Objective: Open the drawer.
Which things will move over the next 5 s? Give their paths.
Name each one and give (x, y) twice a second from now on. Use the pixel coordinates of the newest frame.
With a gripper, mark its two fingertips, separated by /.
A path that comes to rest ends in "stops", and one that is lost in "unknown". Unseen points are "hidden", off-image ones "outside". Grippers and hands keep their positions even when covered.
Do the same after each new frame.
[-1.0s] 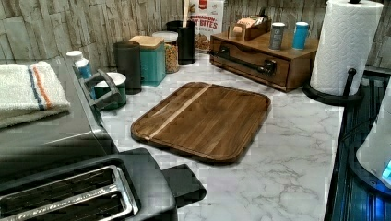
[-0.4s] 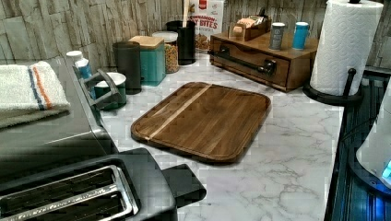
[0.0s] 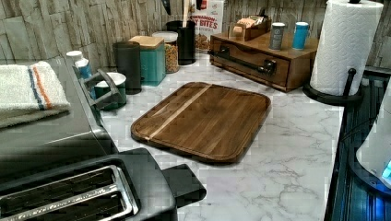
black robot gripper: (169, 15)/(199, 9) (186, 16)/(213, 11) (203, 17)/(227, 13) (208, 28)/(230, 22) (212, 39)/(233, 31) (216, 49)/(236, 40) (219, 54)/(238, 45) (213, 56)/(231, 48) (220, 70)/(239, 59) (224, 76)/(243, 65) (224, 80)/(245, 69)

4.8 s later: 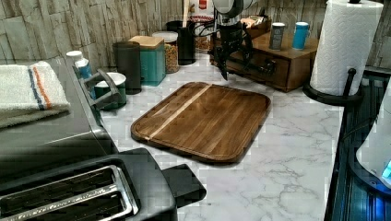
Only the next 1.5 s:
wooden drawer with black handle: (261, 58) (259, 59) (249, 62) (232, 67)
black robot gripper: (226, 80)/(246, 69) (222, 79)/(243, 70) (207, 83)/(229, 73) (185, 87)/(209, 79)

